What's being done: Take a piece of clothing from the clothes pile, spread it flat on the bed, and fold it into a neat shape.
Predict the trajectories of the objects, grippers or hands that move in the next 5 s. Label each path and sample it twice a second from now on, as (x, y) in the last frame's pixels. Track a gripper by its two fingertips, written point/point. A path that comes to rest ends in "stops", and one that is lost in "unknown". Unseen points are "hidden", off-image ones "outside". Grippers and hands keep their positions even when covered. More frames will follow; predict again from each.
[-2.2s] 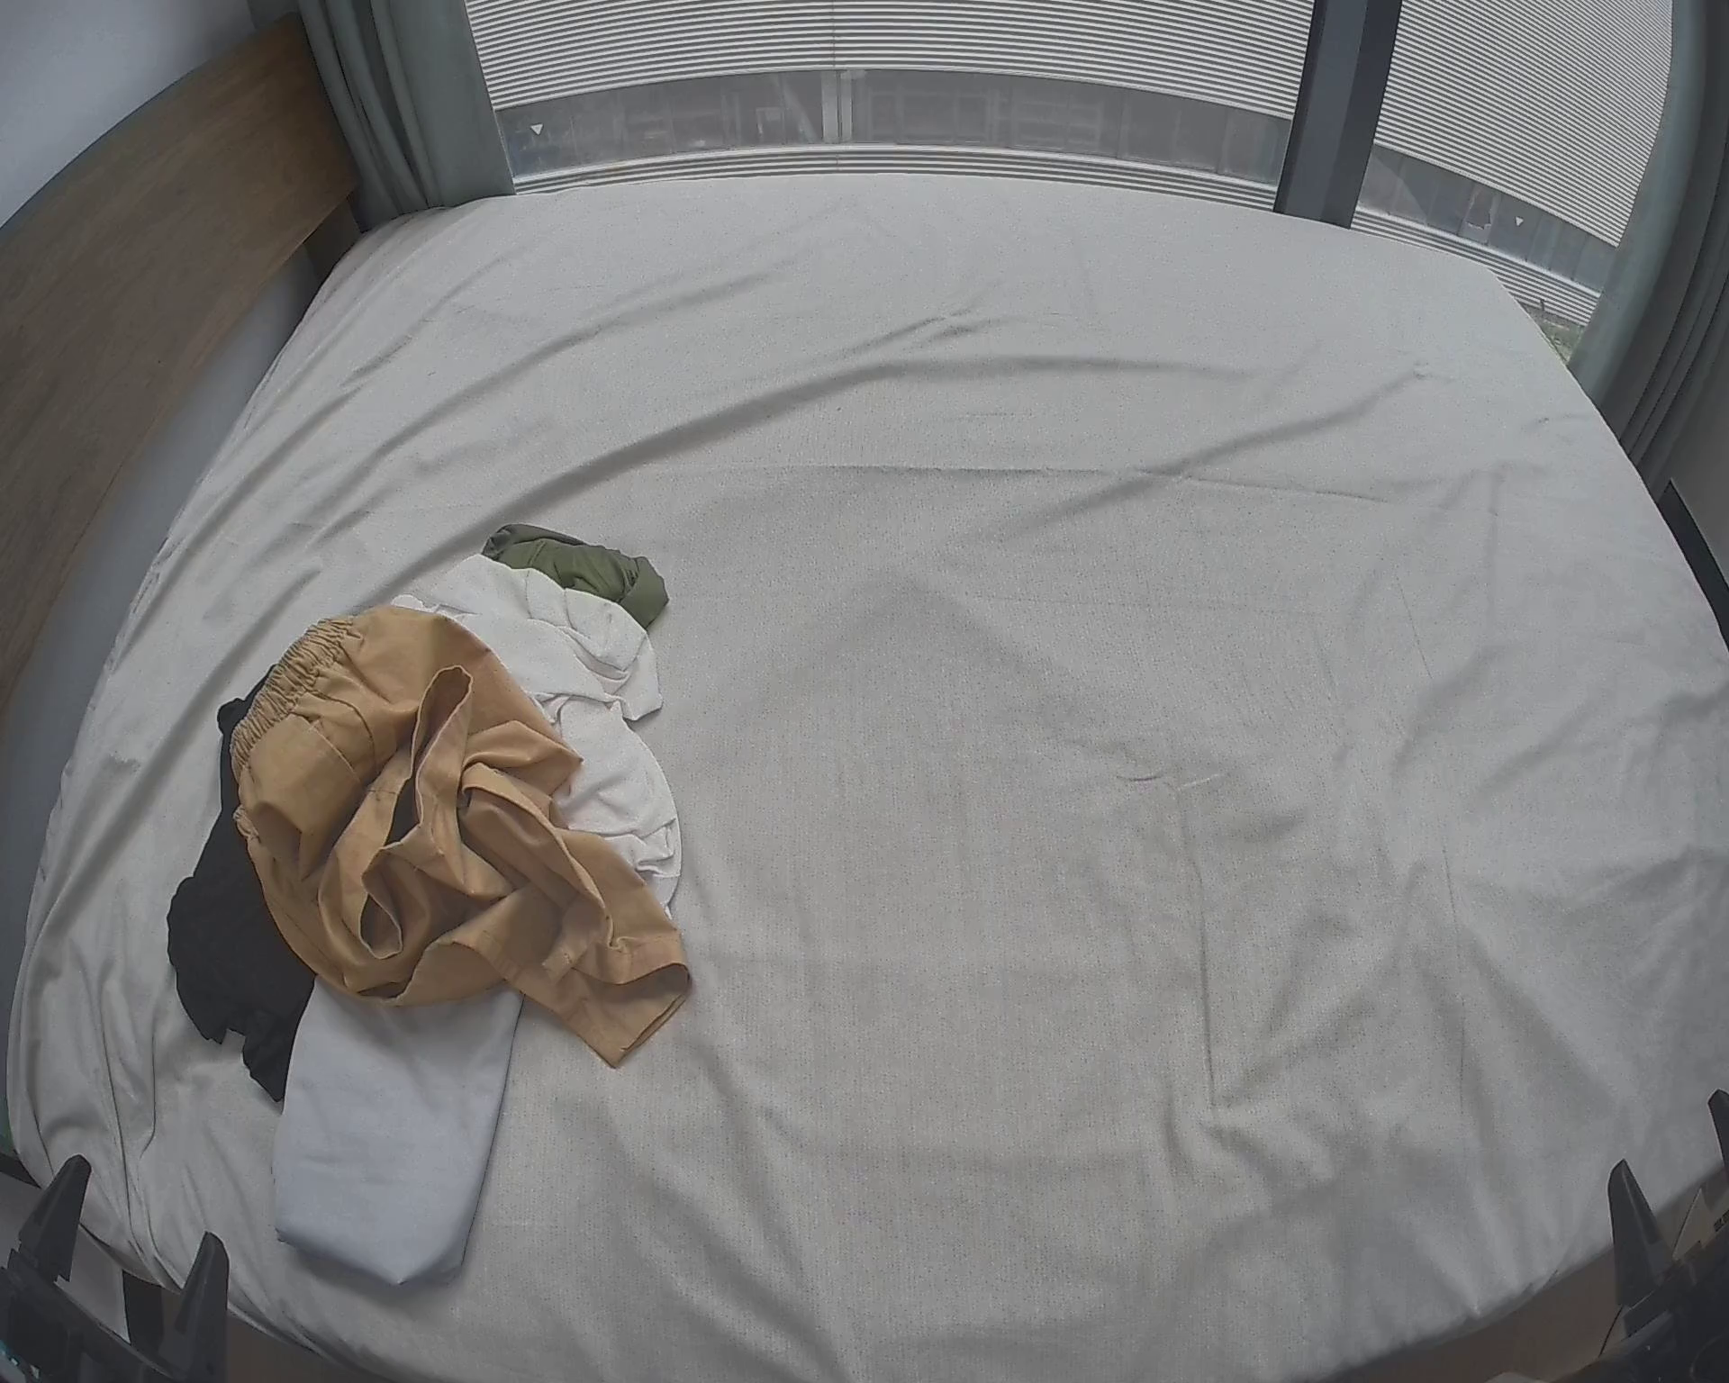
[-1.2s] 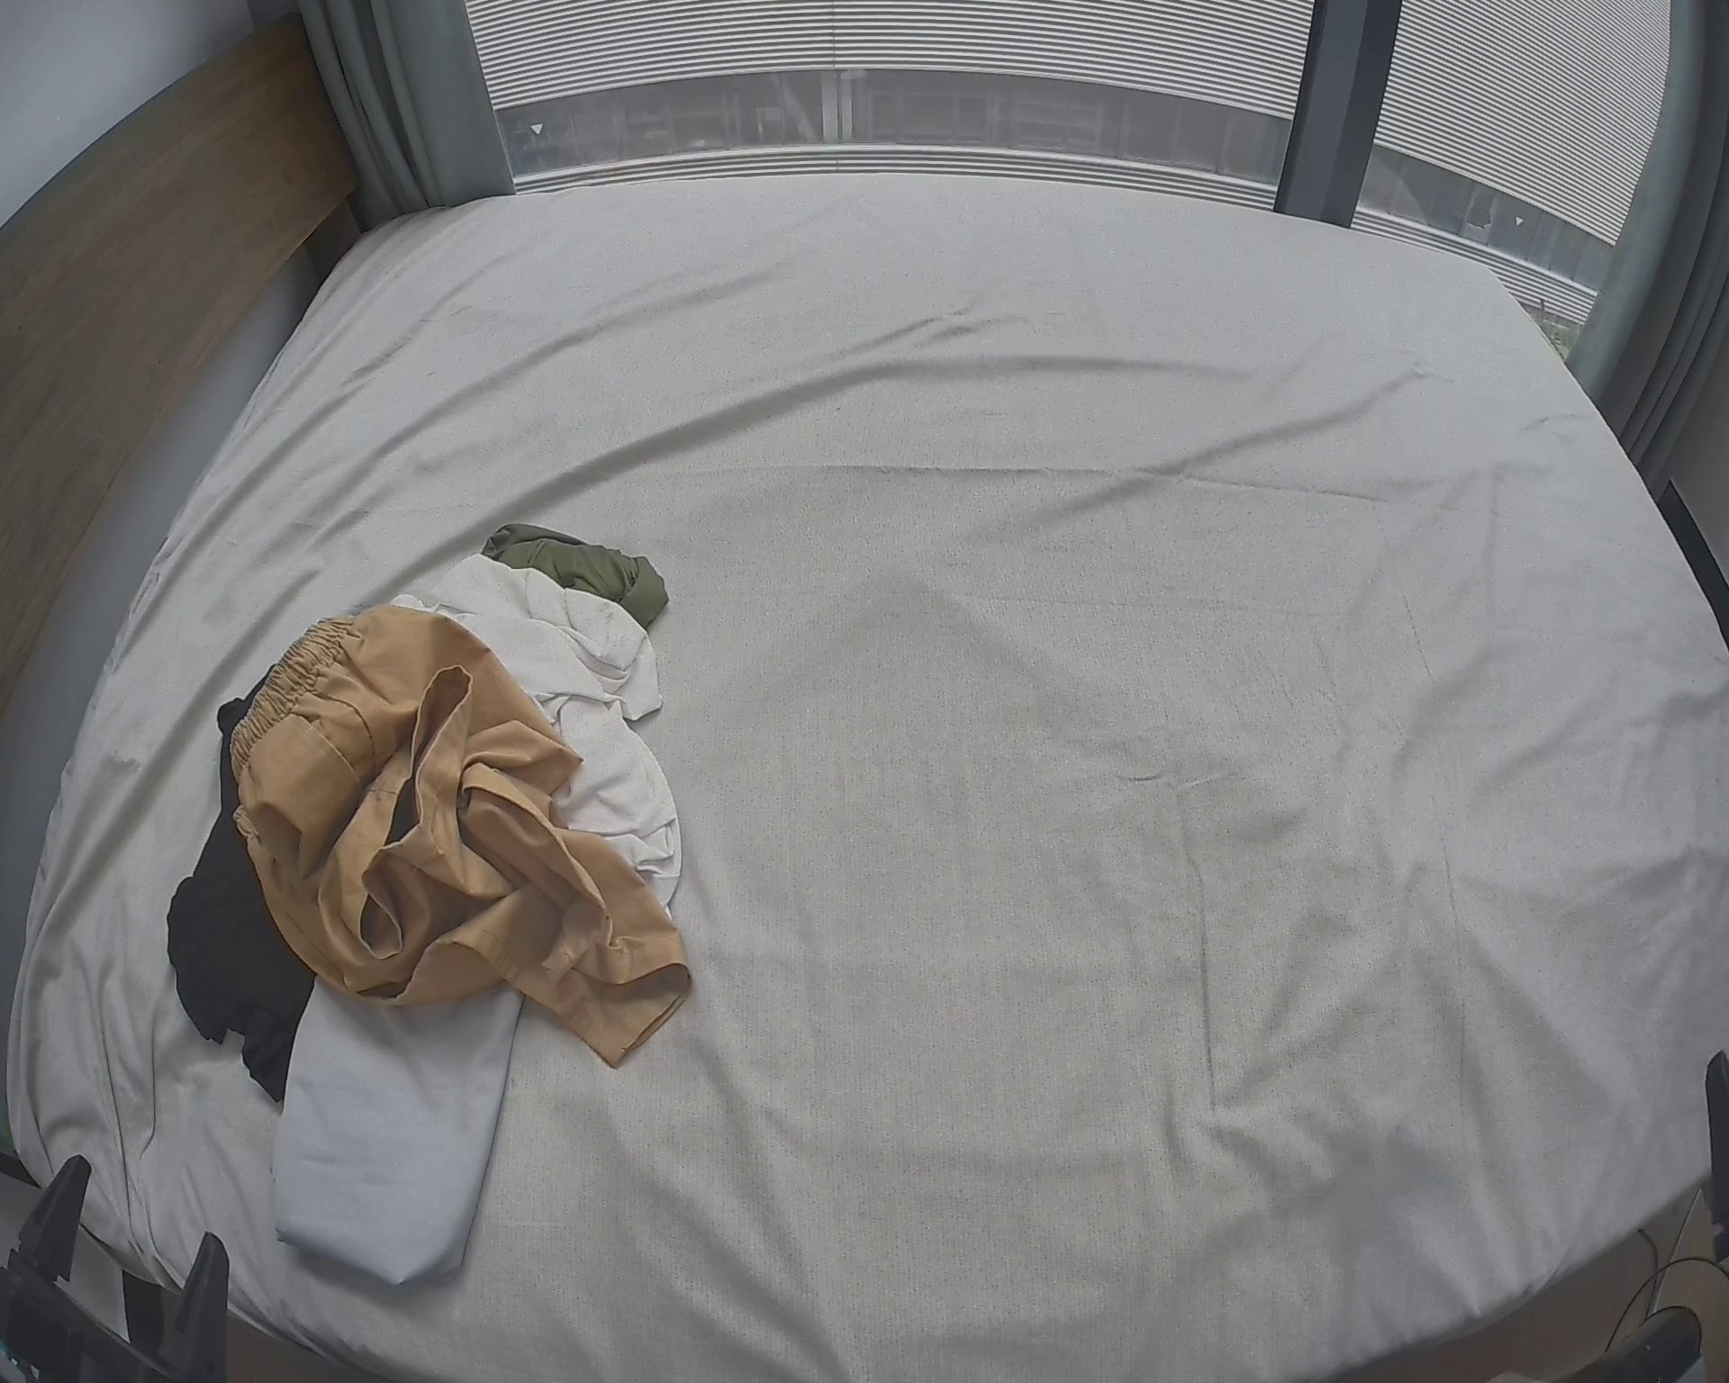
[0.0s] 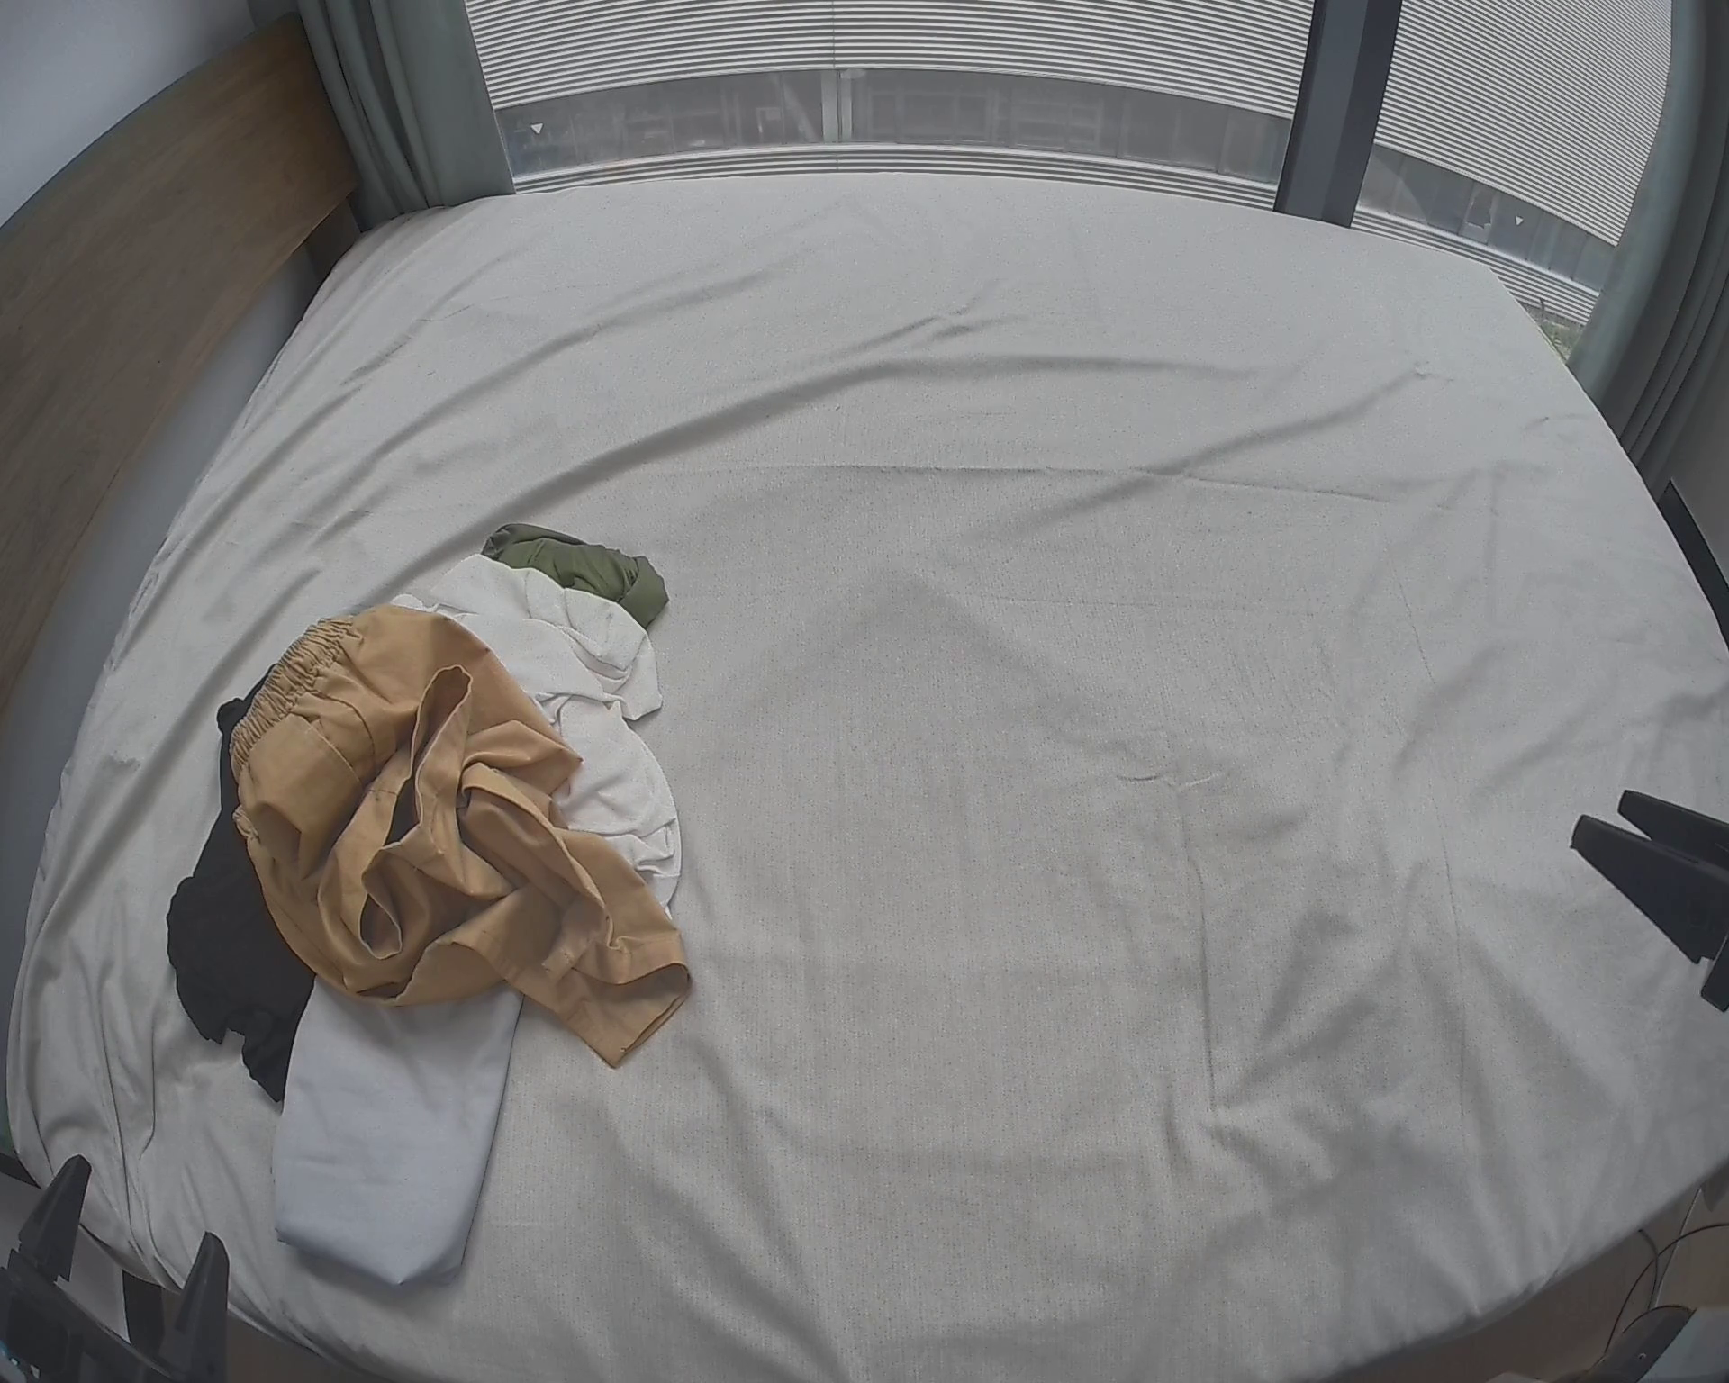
robot's right gripper: (1581, 807)/(1623, 784) (1394, 760)/(1458, 745) (1112, 756)/(1224, 743) (916, 865)/(1053, 832) (746, 946)/(897, 907) (658, 964)/(805, 928) (603, 990)/(745, 965) (582, 1011)/(716, 995) (573, 994)/(703, 984) (568, 998)/(684, 988) (636, 998)/(642, 997)

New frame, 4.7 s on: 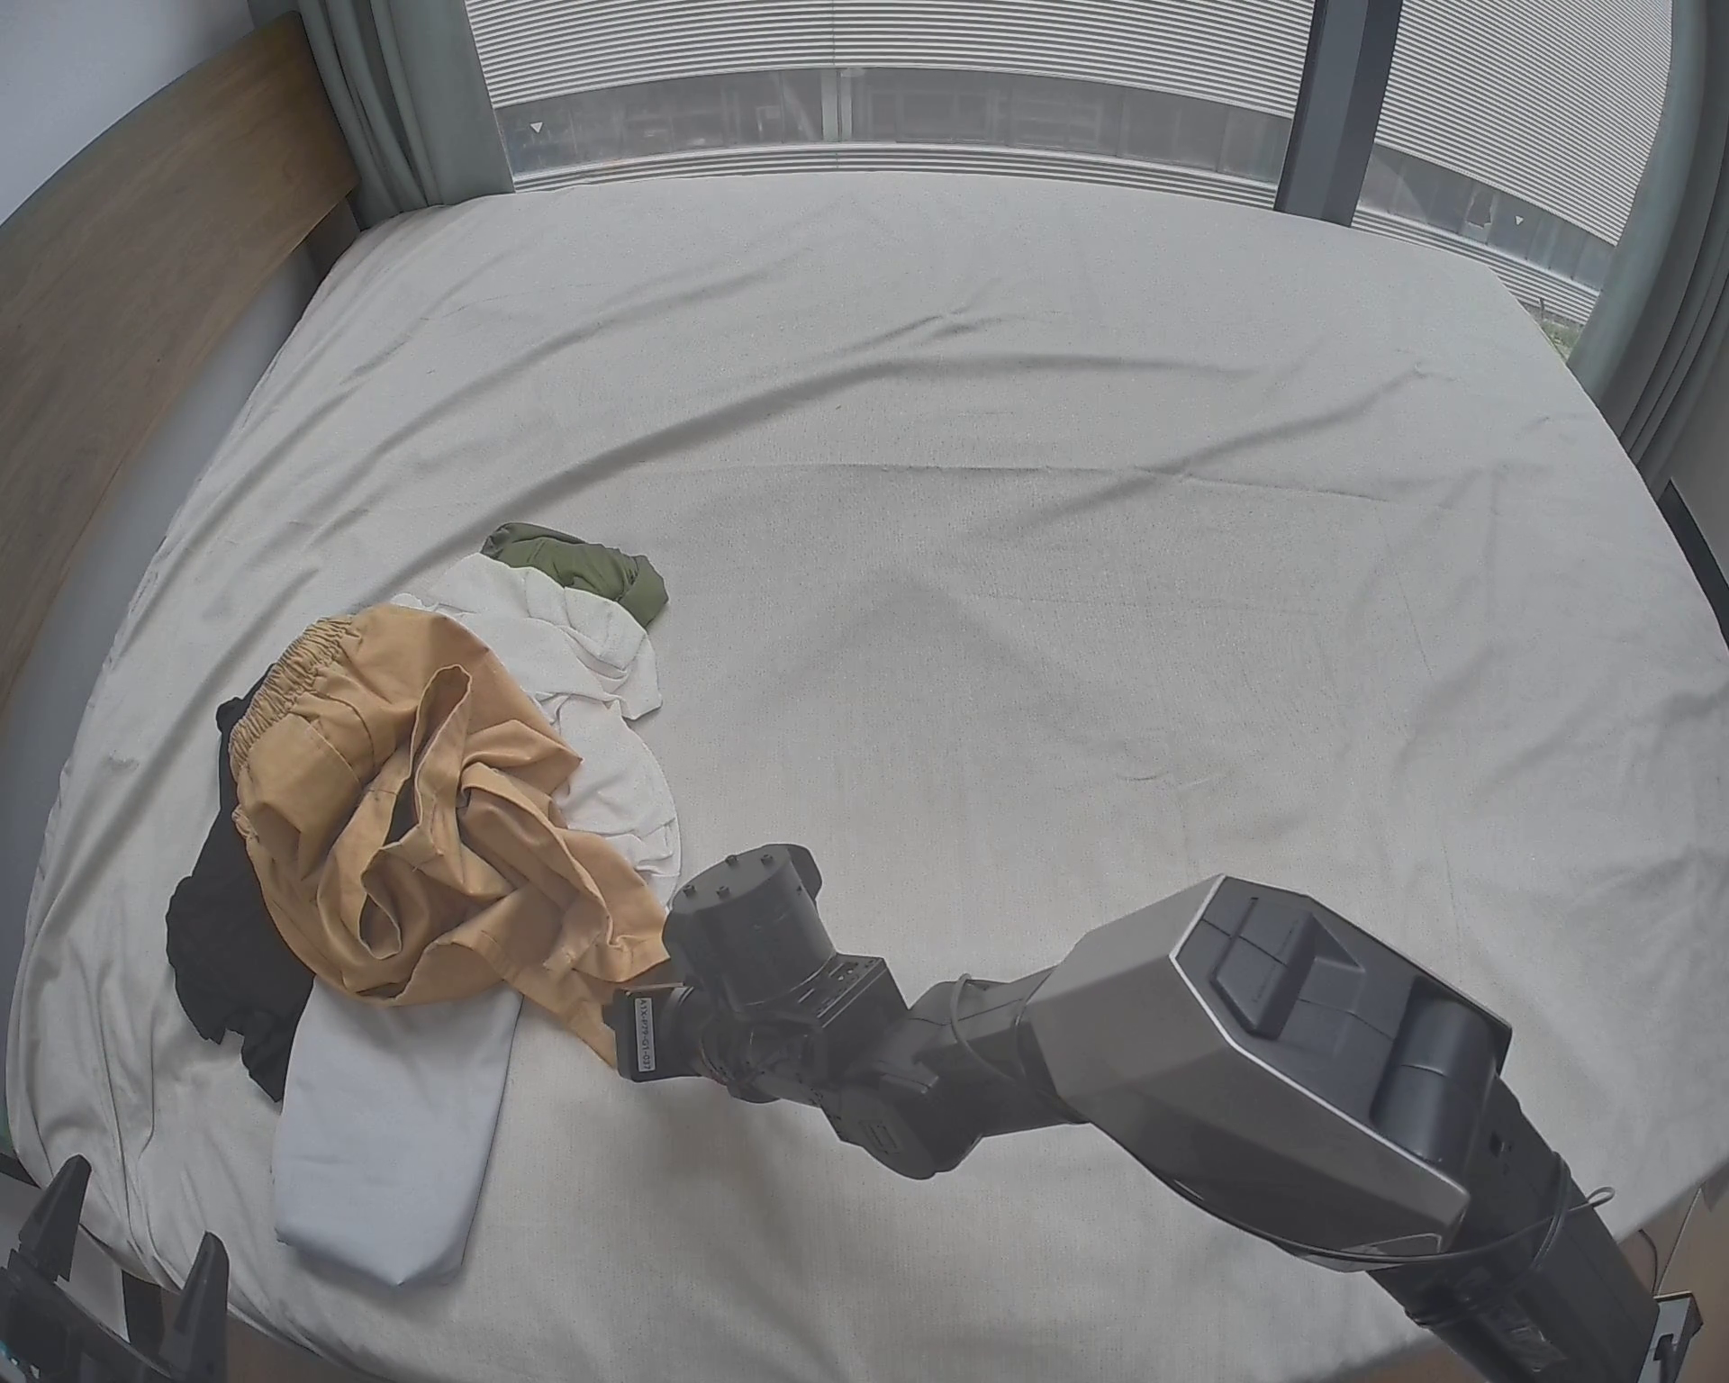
tan drawstring shorts: (438, 829) (443, 838) (457, 854) (471, 872) (493, 890) (524, 907) (562, 925) (628, 955) (682, 977) (707, 989) (710, 991)
robot's right gripper: (616, 998)/(645, 995) (650, 1013)/(657, 1012) (699, 1052)/(706, 1051) (766, 1069)/(773, 1068) (827, 1071)/(833, 1070) (891, 1072)/(898, 1071) (952, 1086)/(958, 1084) (1040, 1108)/(1046, 1106) (1113, 1117)/(1119, 1115) (1194, 1142)/(1199, 1140) (1169, 1156)/(1211, 1142)

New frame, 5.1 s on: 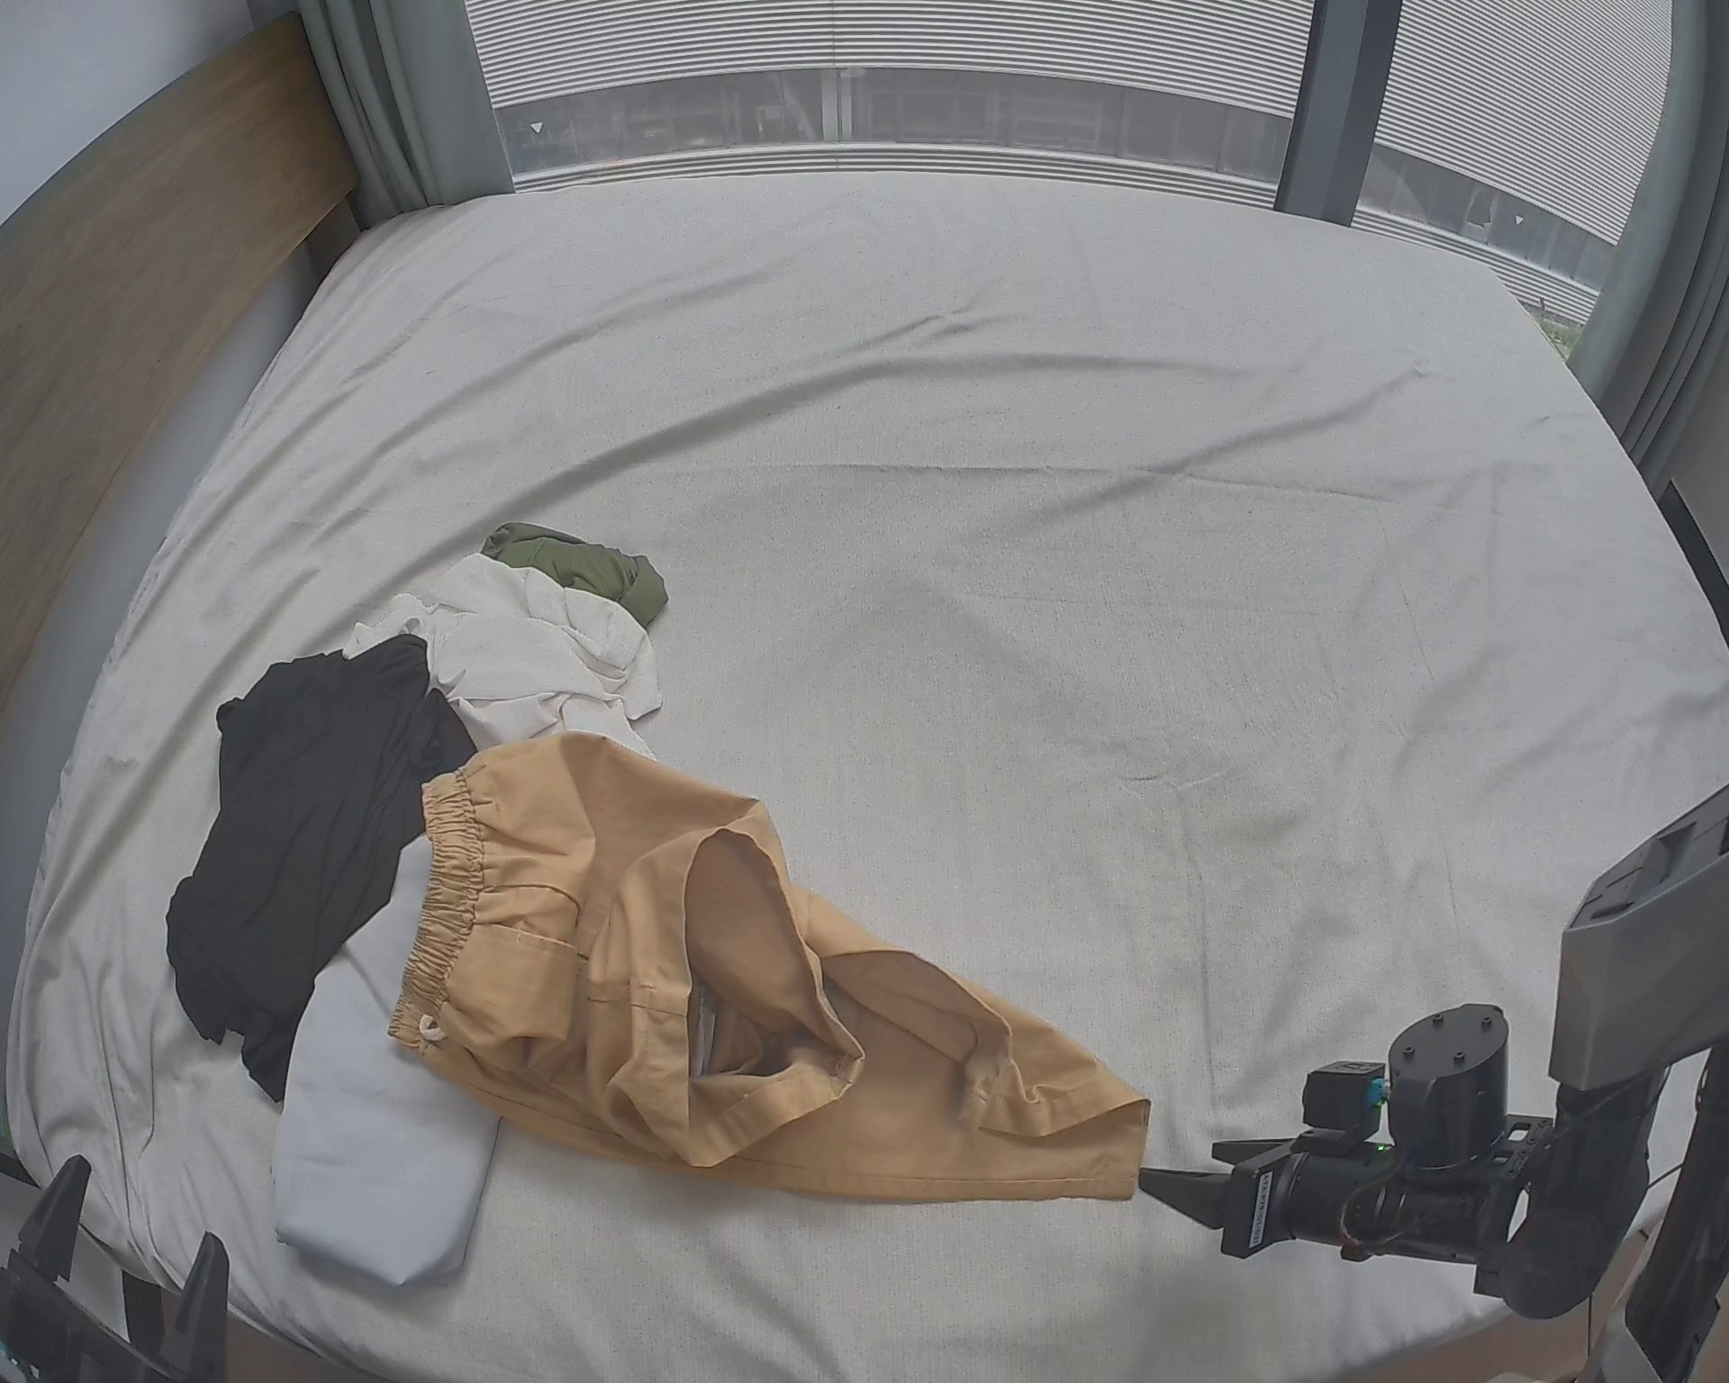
tan drawstring shorts: (710, 991) (710, 991) (722, 997) (733, 1004) (770, 1013) (808, 1021) (856, 1040) (899, 1058) (934, 1070) stops
robot's right gripper: (1136, 1170)/(1218, 1141) (1056, 1206)/(1163, 1162) (1069, 1183)/(1098, 1172) (1116, 1200)/(1123, 1197) (1167, 1184)/(1173, 1182) (1210, 1163)/(1216, 1161) (1264, 1165)/(1270, 1164) (1311, 1177)/(1318, 1175) (1347, 1179)/(1353, 1177) (1352, 1187)/(1362, 1185) (1300, 1149)/(1401, 1124)

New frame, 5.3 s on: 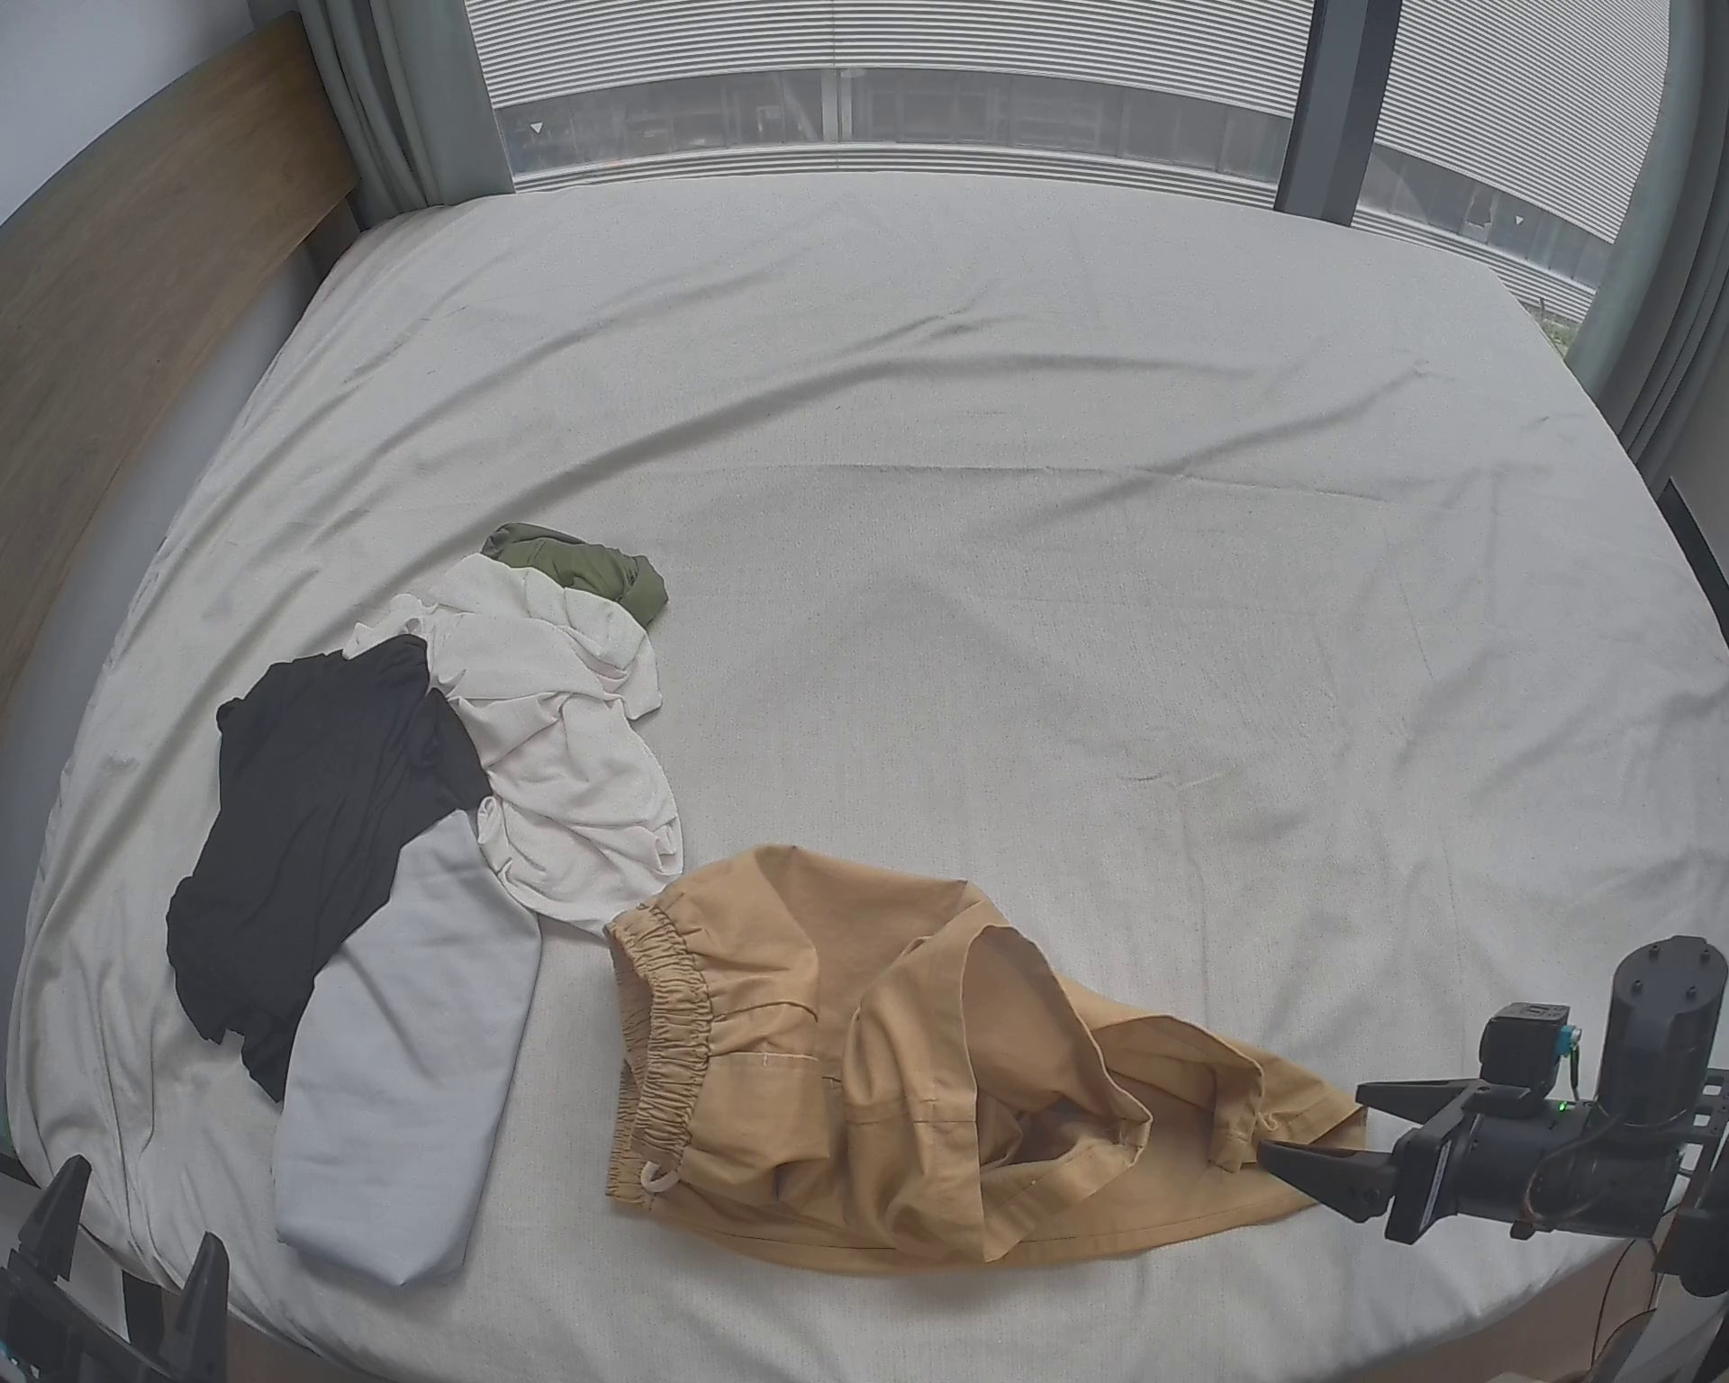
robot's right gripper: (1259, 1140)/(1354, 1079) (1223, 1034)/(1289, 927) (1126, 1059)/(1205, 954) (995, 1129)/(1085, 1024) (946, 1169)/(1039, 1071) (902, 1153)/(1001, 1066) (839, 1175)/(940, 1087) (859, 1138)/(895, 1108) (896, 1119)/(901, 1115) (1019, 1018)/(1023, 1014) (1170, 925)/(1173, 922)

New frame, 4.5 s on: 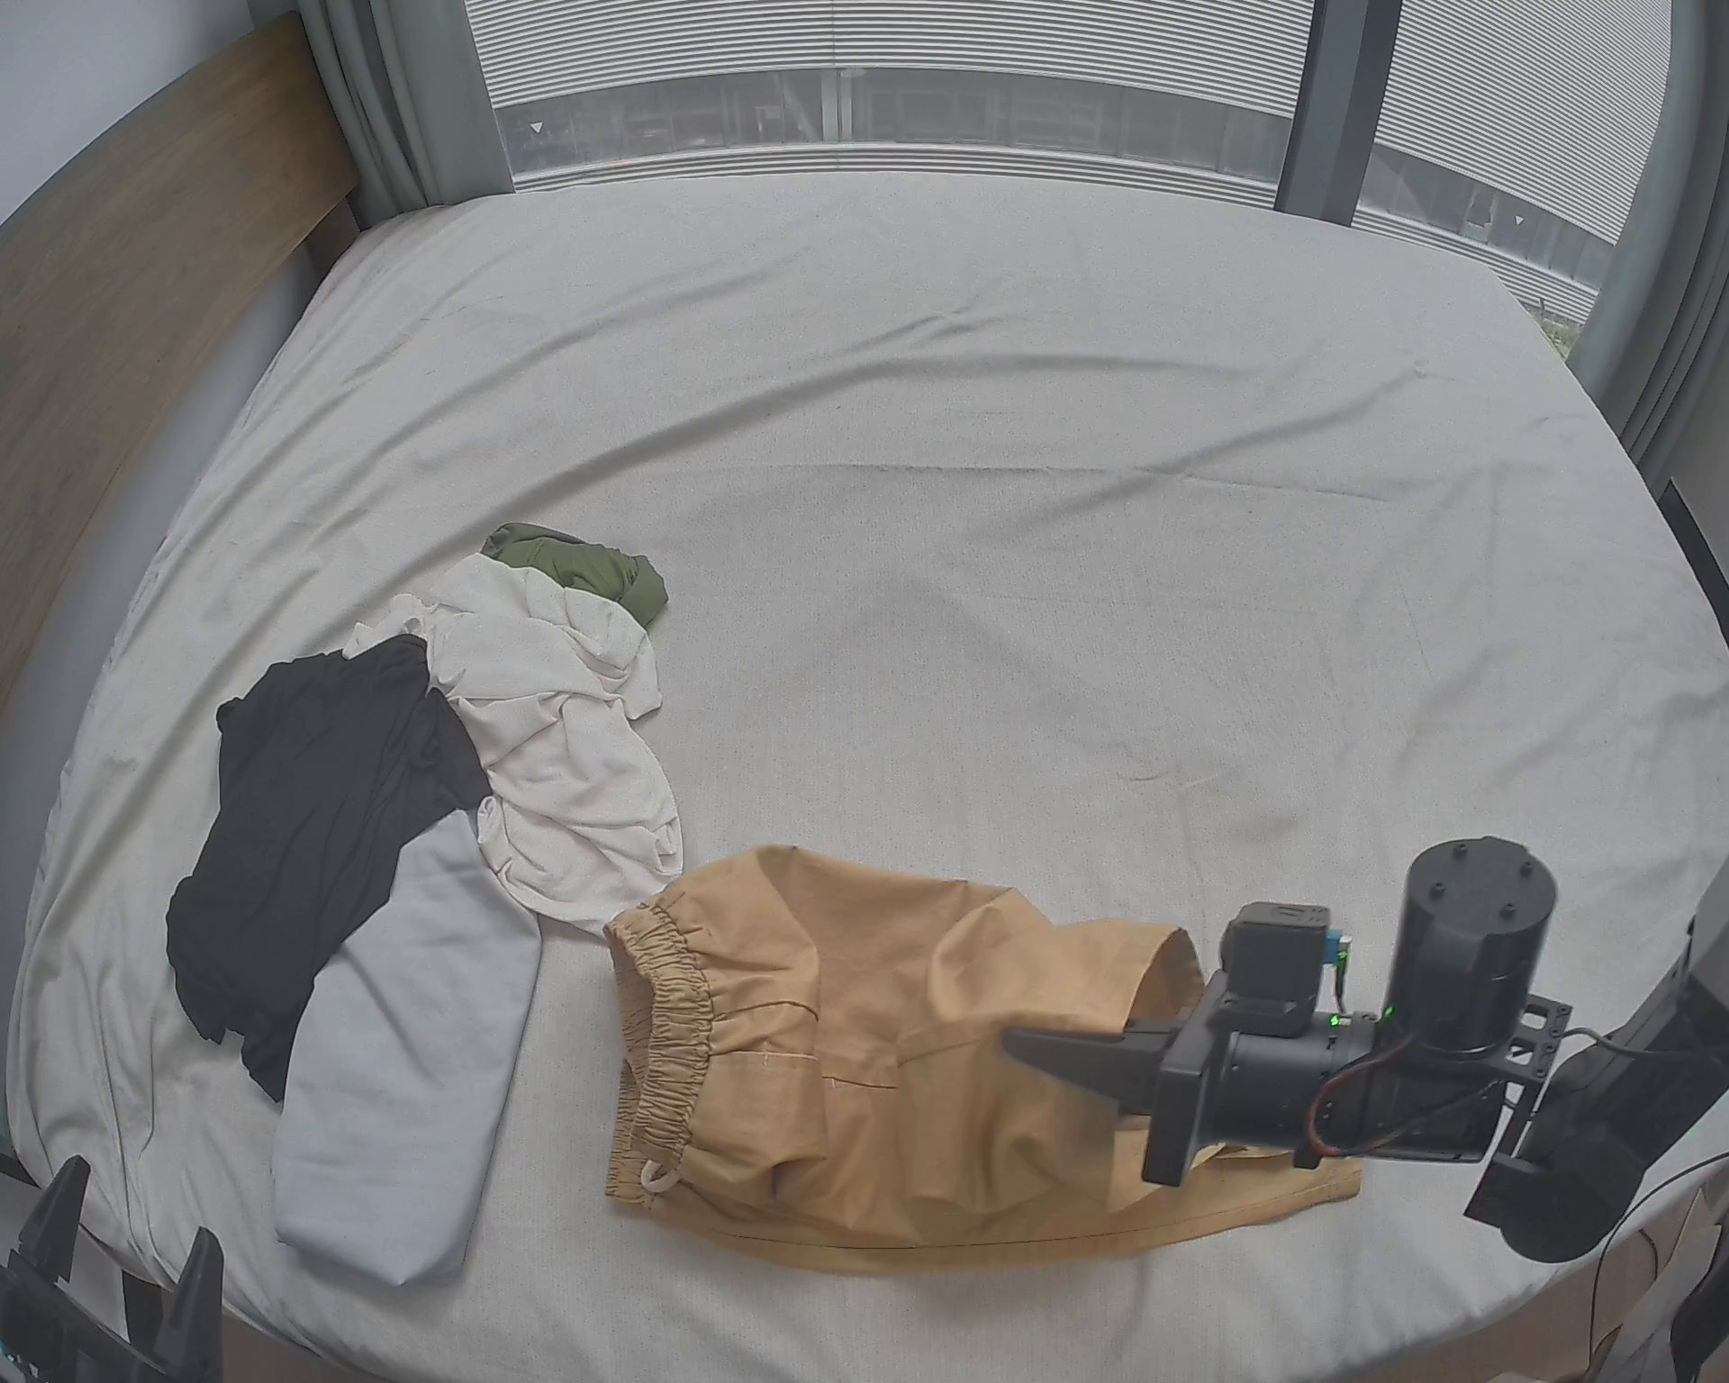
robot's left gripper: (84, 1159)/(204, 1231) (83, 1158)/(204, 1231) (81, 1156)/(203, 1230) (81, 1155)/(203, 1231) (10, 1094)/(117, 1177) outside (242, 580)/(316, 595) (455, 844)/(573, 869) (538, 932)/(657, 958) (586, 1004)/(706, 1027) (629, 1015)/(748, 1037)
robot's right gripper: (1019, 1018)/(1023, 1014) (1170, 925)/(1173, 922) (1223, 897)/(1226, 895) (1251, 885)/(1253, 882) (1268, 890)/(1271, 887) (1266, 898)/(1268, 896) (1258, 879)/(1261, 876) (1247, 891)/(1250, 889) stops

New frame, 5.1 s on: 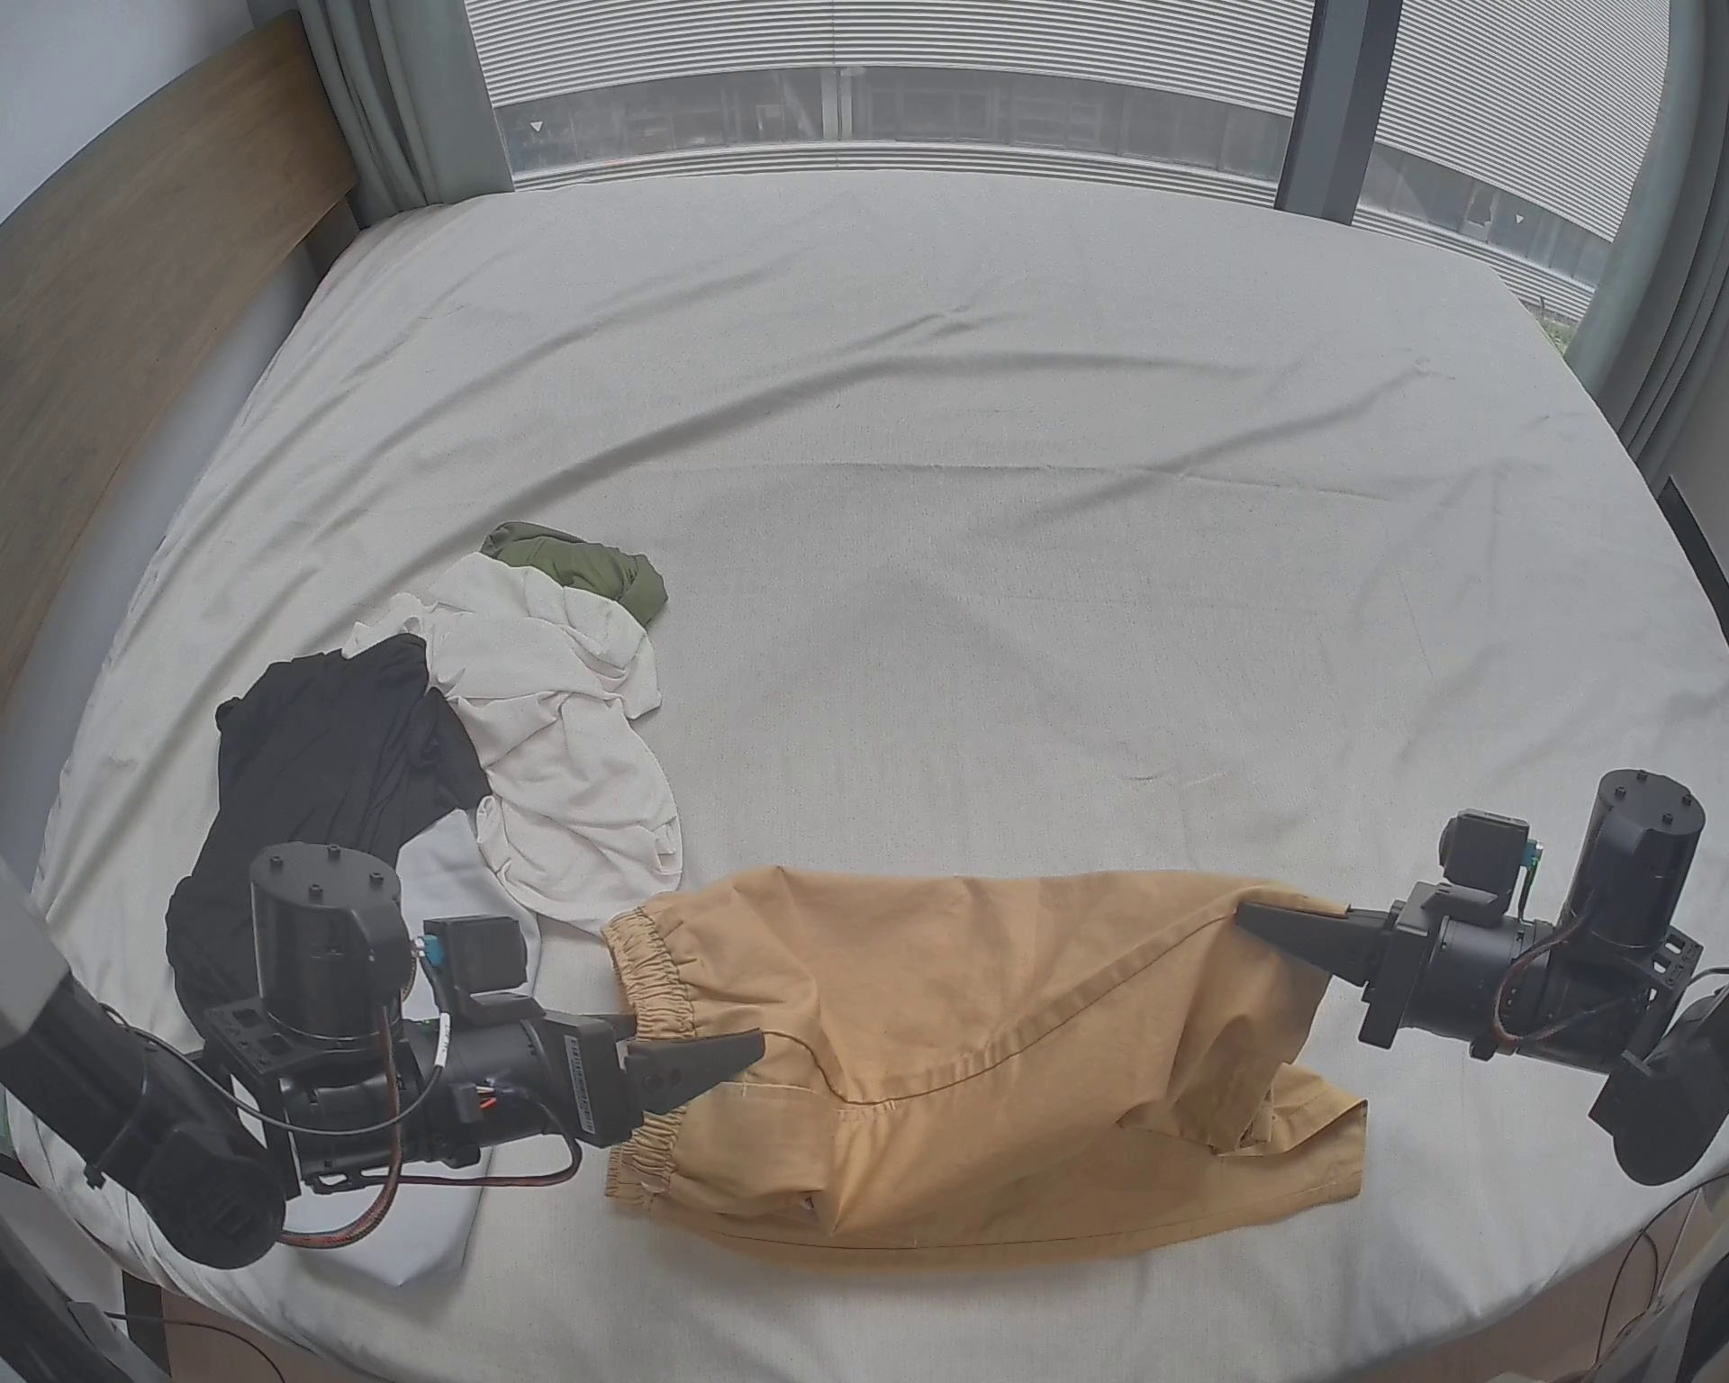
tan drawstring shorts: (975, 1064) (975, 1064) (977, 1061) (980, 1047) (985, 1022) (990, 992) (998, 969) (1005, 950) (1012, 933) (1016, 916) (1016, 908)
robot's left gripper: (643, 1022)/(761, 1041) (692, 1052)/(810, 1062) (759, 1038)/(766, 1038) (766, 946)/(772, 947) (762, 856)/(768, 857) (727, 779)/(733, 779) (688, 721)/(694, 721) (648, 700)/(653, 699) (635, 686)/(641, 685) (617, 684)/(622, 684) (610, 677)/(615, 676)
robot's right gripper: (1245, 902)/(1248, 901) (1246, 902)/(1249, 900) (1247, 903)/(1249, 901) (1264, 868)/(1266, 867) (1297, 792)/(1299, 791) (1332, 726)/(1333, 727) (1370, 674)/(1371, 674) (1410, 643)/(1411, 644) (1433, 618)/(1434, 619) (1469, 589)/(1470, 591) (1482, 580)/(1482, 582)

